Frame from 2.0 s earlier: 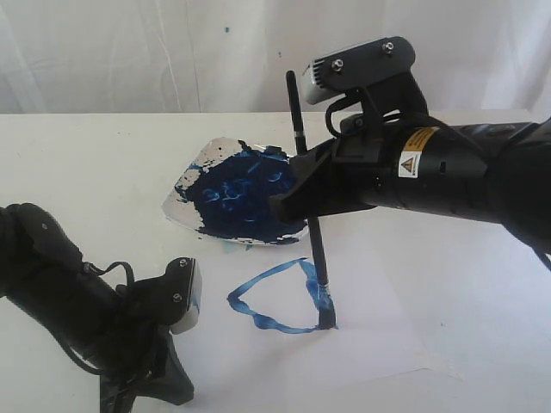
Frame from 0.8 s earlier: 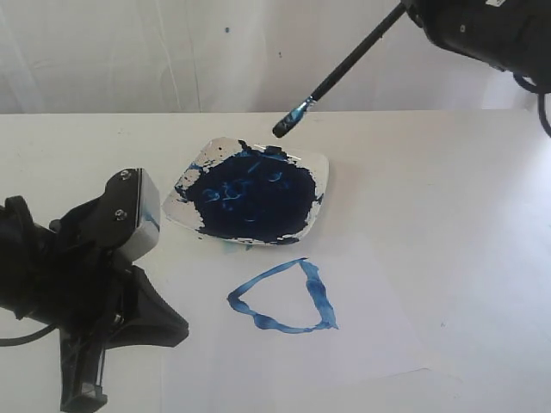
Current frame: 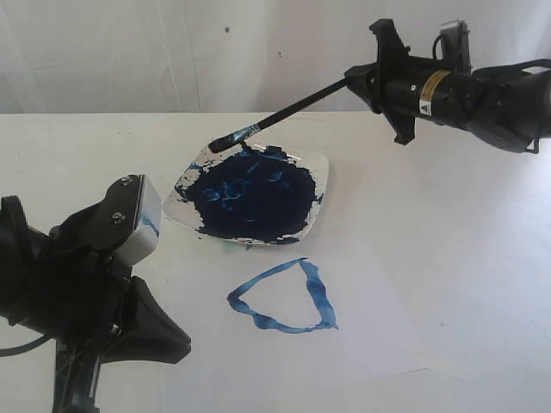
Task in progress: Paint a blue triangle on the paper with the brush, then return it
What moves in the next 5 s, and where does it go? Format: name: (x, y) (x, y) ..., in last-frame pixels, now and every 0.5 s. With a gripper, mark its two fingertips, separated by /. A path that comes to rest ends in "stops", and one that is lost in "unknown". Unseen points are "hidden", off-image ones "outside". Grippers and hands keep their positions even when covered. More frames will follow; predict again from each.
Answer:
black paintbrush: (298, 106) (294, 143) (294, 160) (302, 162) (303, 165) (305, 167) stops
robot's left gripper: (179, 351)/(179, 355) (179, 352)/(179, 356) (179, 353)/(180, 357) (179, 353)/(180, 357) (179, 354)/(180, 358) (179, 354)/(179, 358) (179, 354)/(179, 358) (179, 355)/(179, 359) (180, 345)/(181, 350) (181, 338)/(181, 342) (181, 336)/(182, 339)
robot's right gripper: (353, 74)/(355, 82) (344, 117)/(346, 125) (339, 138)/(341, 145) (350, 147)/(351, 154) (349, 154)/(350, 161) (350, 153)/(350, 162) (339, 131)/(341, 163) (371, 102)/(367, 124) (390, 62)/(390, 62) outside outside

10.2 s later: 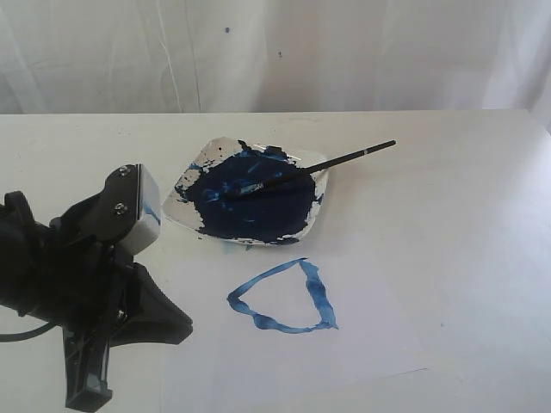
robot's left gripper: (181, 332)/(182, 336) (180, 329)/(181, 333) (98, 212)/(100, 217) outside outside outside outside outside outside outside outside

